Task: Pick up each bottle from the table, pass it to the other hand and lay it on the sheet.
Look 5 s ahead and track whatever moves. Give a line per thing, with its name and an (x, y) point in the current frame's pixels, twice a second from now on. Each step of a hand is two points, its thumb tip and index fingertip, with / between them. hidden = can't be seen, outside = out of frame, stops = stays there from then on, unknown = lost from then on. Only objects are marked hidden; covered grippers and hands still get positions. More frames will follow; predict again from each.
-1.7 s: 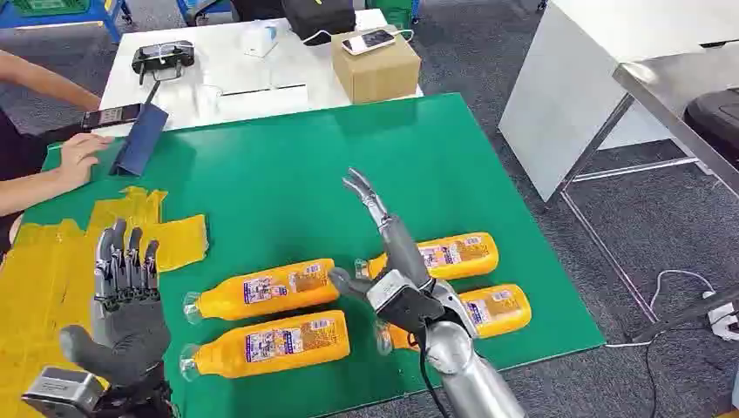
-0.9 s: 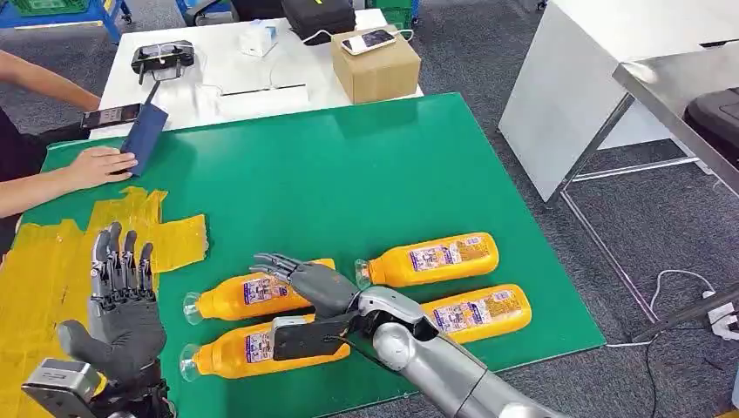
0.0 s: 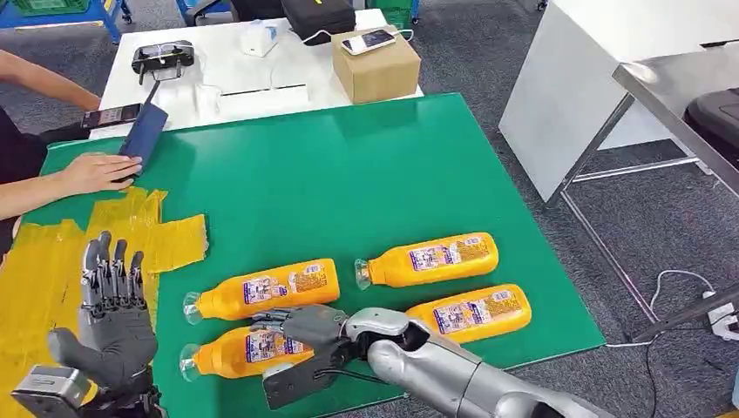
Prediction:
orange detergent bottle: (270, 345) (264, 347) (258, 349) (246, 345) (241, 338) (231, 305) (200, 308) (164, 322) (145, 333) (145, 330) (115, 331)
left robot hand: (58, 335)/(92, 241) (50, 337)/(80, 244) (42, 338)/(68, 246) (18, 346)/(34, 292) outside (103, 313)/(59, 271) (123, 323)/(88, 273) (149, 337)/(125, 274) (161, 343)/(140, 284) (177, 337)/(137, 285) (163, 334)/(119, 285)
right robot hand: (266, 372)/(251, 327) (266, 372)/(256, 325) (267, 372)/(262, 323) (271, 368)/(266, 318) (281, 369)/(268, 317) (276, 360)/(266, 288) (255, 368)/(240, 290) (229, 380)/(209, 302) (216, 386)/(189, 311) (226, 368)/(203, 300) (256, 325)/(240, 253)
human hand on the left: (120, 157)/(141, 159) (107, 162)/(128, 166) (94, 166)/(115, 173) (85, 173)/(107, 177) (90, 178)/(109, 176) (89, 172)/(106, 171) (88, 168)/(102, 169) (86, 165)/(98, 169) outside outside outside

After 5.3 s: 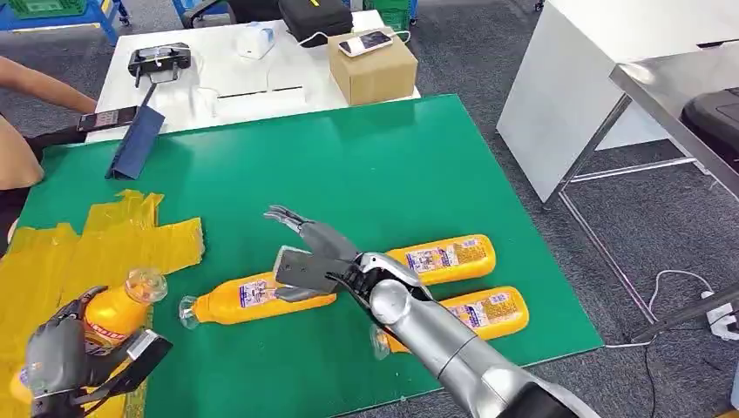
orange detergent bottle: (83, 337) (65, 328) (62, 314) (64, 314) (67, 314) (60, 290) (28, 197) (61, 163) (68, 156) stops
orange detergent bottle: (263, 292) (263, 292) (270, 292) (276, 301) (265, 286) (212, 242) (184, 253) (135, 308) (121, 322) (116, 327) (110, 338)
left robot hand: (139, 336)/(104, 289) (106, 336)/(80, 285) (115, 331)/(90, 266) (101, 310)/(92, 240) (65, 294)/(59, 212) (18, 315)/(56, 241) (95, 323)/(99, 248) (153, 334)/(122, 250) (156, 347)/(124, 264) (145, 361)/(121, 281) (137, 377)/(119, 303)
right robot hand: (277, 294)/(264, 215) (259, 314)/(239, 238) (290, 334)/(264, 270) (315, 331)/(295, 274) (306, 322)/(292, 266) (268, 303)/(258, 232) (242, 315)/(236, 242) (210, 357)/(191, 287) (208, 368)/(191, 294) (214, 372)/(201, 292) (231, 358)/(219, 278)
human hand on the left: outside outside outside outside outside (23, 288)/(24, 305) (26, 234)/(51, 247) (42, 175)/(65, 208) outside outside outside

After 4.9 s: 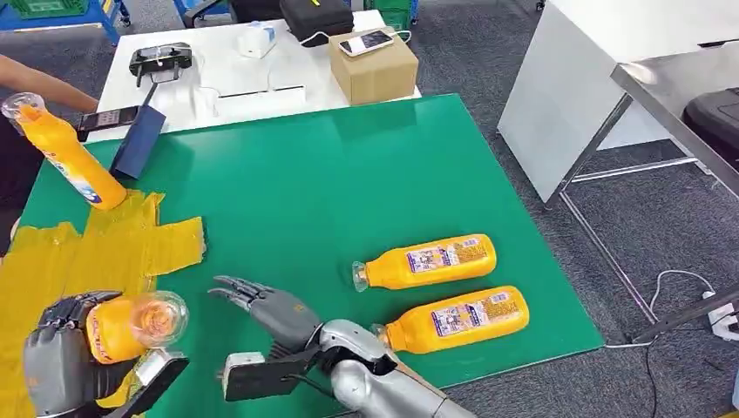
orange detergent bottle: (112, 330) (102, 371) (108, 366) (115, 358) (85, 329) (32, 267) (19, 184) (27, 171) stops
orange detergent bottle: (454, 321) (454, 321) (455, 321) (456, 321) (456, 321) (456, 321) (456, 321) (456, 321) (443, 307) (423, 292) (387, 293)
orange detergent bottle: (427, 262) (427, 262) (429, 262) (431, 262) (431, 262) (431, 262) (431, 262) (431, 262) (421, 249) (412, 237) (412, 240)
left robot hand: (136, 372)/(118, 294) (141, 398)/(124, 337) (134, 387)/(104, 329) (127, 374)/(82, 319) outside outside outside outside outside outside (39, 323)/(0, 284)
right robot hand: (219, 375)/(209, 291) (278, 289)/(259, 227) (319, 295)/(302, 225) (359, 307)/(344, 226) (403, 345)/(383, 266) (448, 373)/(423, 296) (475, 369)/(452, 295) (488, 364)/(472, 295) (472, 339)/(461, 282) (446, 317)/(439, 270) (414, 326)/(403, 272)
human hand on the left: outside outside outside outside outside (10, 255)/(36, 287) (32, 212)/(57, 224) (44, 207)/(66, 217) (44, 210)/(66, 219) stops

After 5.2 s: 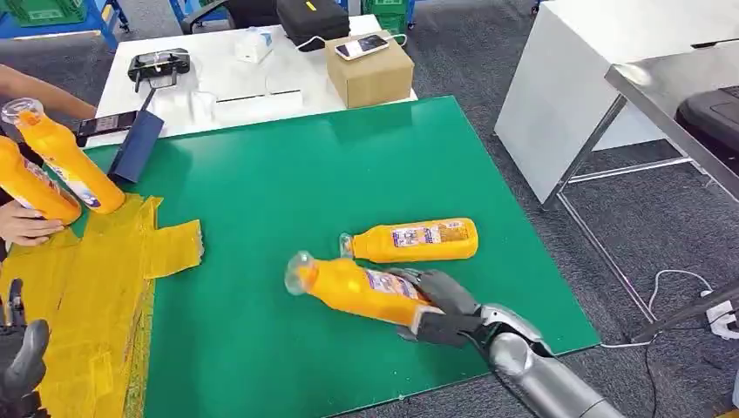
orange detergent bottle: (369, 293) (316, 200) (224, 239) (121, 323) (119, 336) (119, 336) (122, 333) (125, 331) (129, 325) (135, 309) (138, 301)
left robot hand: (39, 323)/(0, 284) (103, 314)/(60, 248) (150, 325)/(114, 248) (182, 345)/(147, 257) (185, 353)/(154, 273) (184, 354)/(143, 302) (172, 352)/(140, 302) (160, 349)/(137, 301) (154, 344)/(135, 293) (161, 331)/(132, 267) (137, 300)/(124, 239)
right robot hand: (400, 330)/(387, 272) (339, 261)/(345, 194) (269, 289)/(267, 227) (198, 353)/(179, 299) (196, 364)/(177, 307) (202, 362)/(184, 303) (281, 307)/(267, 241) (361, 251)/(349, 179) (418, 215)/(408, 141) (418, 232)/(405, 166) (446, 260)/(438, 201)
human hand on the left: (38, 212)/(61, 223) (43, 209)/(66, 219) (42, 209)/(65, 219) (41, 208)/(65, 218) (39, 209)/(62, 220) (31, 209)/(60, 222) (35, 209)/(64, 222) (39, 208)/(67, 222) (42, 208)/(70, 221) (44, 210)/(69, 223) (38, 242)/(35, 264)

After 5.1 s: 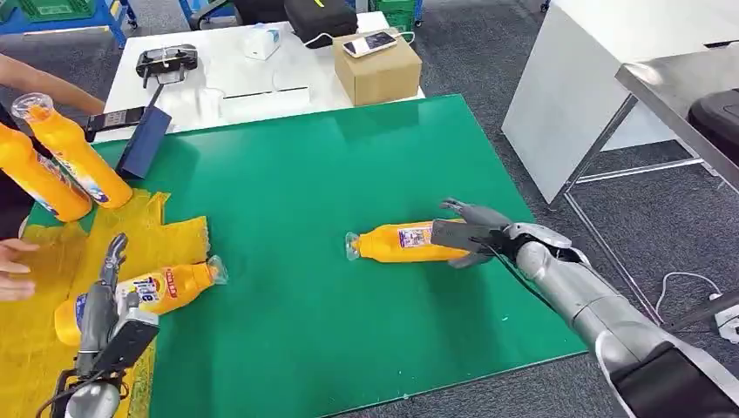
orange detergent bottle: (77, 156) (75, 160) (74, 163) (80, 164) (92, 160) stops
orange detergent bottle: (139, 300) (62, 262) (1, 225) (10, 199) (18, 190) stops
orange detergent bottle: (417, 241) (408, 246) (400, 251) (400, 252) (396, 252) (381, 252) (366, 252) (326, 220) (278, 204) (235, 224) (215, 242)
left robot hand: (134, 296)/(122, 236) (113, 276)/(111, 218) (97, 260)/(102, 203) (97, 256)/(105, 197) (99, 257)/(108, 195) (103, 261)/(109, 203) (108, 265)/(109, 210) (145, 294)/(134, 240) (160, 307)/(140, 248) (176, 307)/(154, 244) (185, 307)/(159, 245)
right robot hand: (450, 263)/(442, 206) (445, 270)/(436, 220) (441, 275)/(431, 232) (439, 276)/(430, 234) (435, 278)/(429, 236) (417, 288)/(414, 242) (399, 297)/(399, 249) (360, 277)/(368, 222) (319, 268)/(326, 205) (288, 287)/(291, 221) (273, 304)/(274, 237)
human hand on the left: (37, 246)/(30, 269) (18, 234)/(20, 259) (3, 226)/(17, 248) (14, 226)/(40, 237) (27, 220)/(54, 232) (25, 211)/(50, 223) (23, 203)/(47, 213) stops
human hand on the right: outside outside outside outside outside outside (92, 130)/(107, 137) (88, 128)/(103, 135) (79, 122)/(93, 128) (81, 123)/(96, 129) (83, 124)/(99, 131)

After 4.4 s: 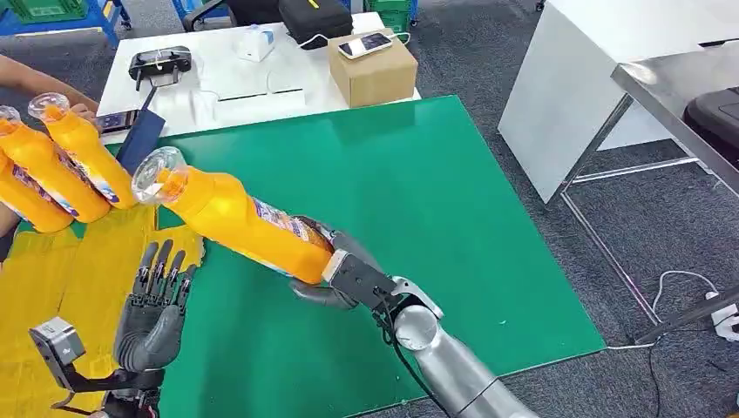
orange detergent bottle: (239, 221) (219, 239) (199, 257) (183, 274) (185, 287) (187, 298) (179, 298) (129, 308) (90, 359) (86, 344) (84, 337)
left robot hand: (174, 307)/(154, 244) (183, 307)/(158, 244) (192, 306)/(162, 245) (202, 307)/(169, 247) (214, 314)/(191, 252) (224, 320)/(207, 259) (213, 321)/(189, 270) (154, 331)/(122, 279) (129, 370)/(106, 324) (141, 350)/(106, 302) (159, 340)/(113, 275)
right robot hand: (291, 284)/(294, 218) (276, 301)/(277, 233) (261, 317)/(260, 249) (249, 333)/(245, 264) (246, 346)/(242, 278) (243, 357)/(239, 290) (248, 351)/(245, 280) (283, 313)/(273, 227) (361, 274)/(315, 195) (362, 273)/(313, 197) (363, 282)/(318, 207)

